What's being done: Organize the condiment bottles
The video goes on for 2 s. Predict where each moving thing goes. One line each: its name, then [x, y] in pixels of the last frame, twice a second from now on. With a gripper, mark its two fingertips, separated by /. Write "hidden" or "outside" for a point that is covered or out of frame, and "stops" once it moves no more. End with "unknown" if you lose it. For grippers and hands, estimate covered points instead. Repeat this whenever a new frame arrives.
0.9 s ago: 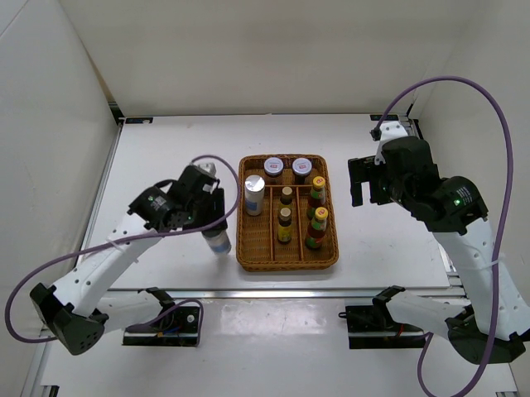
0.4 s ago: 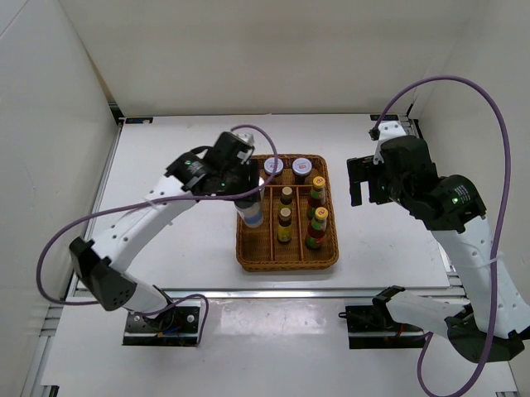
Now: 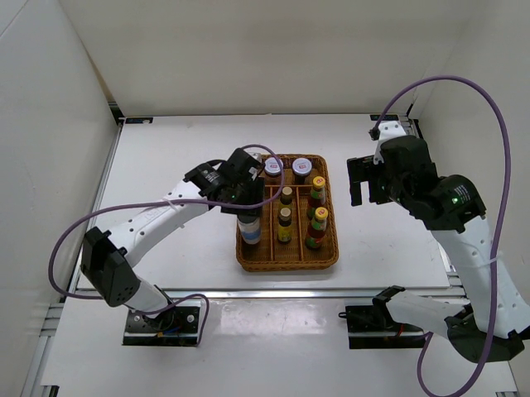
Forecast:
robot's left gripper: [241, 212]/[261, 215] [241, 206]/[269, 211] [169, 172]/[204, 175] [149, 195]/[183, 194] [140, 196]/[173, 192]
robot's right gripper: [352, 189]/[388, 182] [355, 188]/[392, 181] [365, 186]/[404, 181] [390, 179]/[431, 183] [387, 173]/[427, 180]

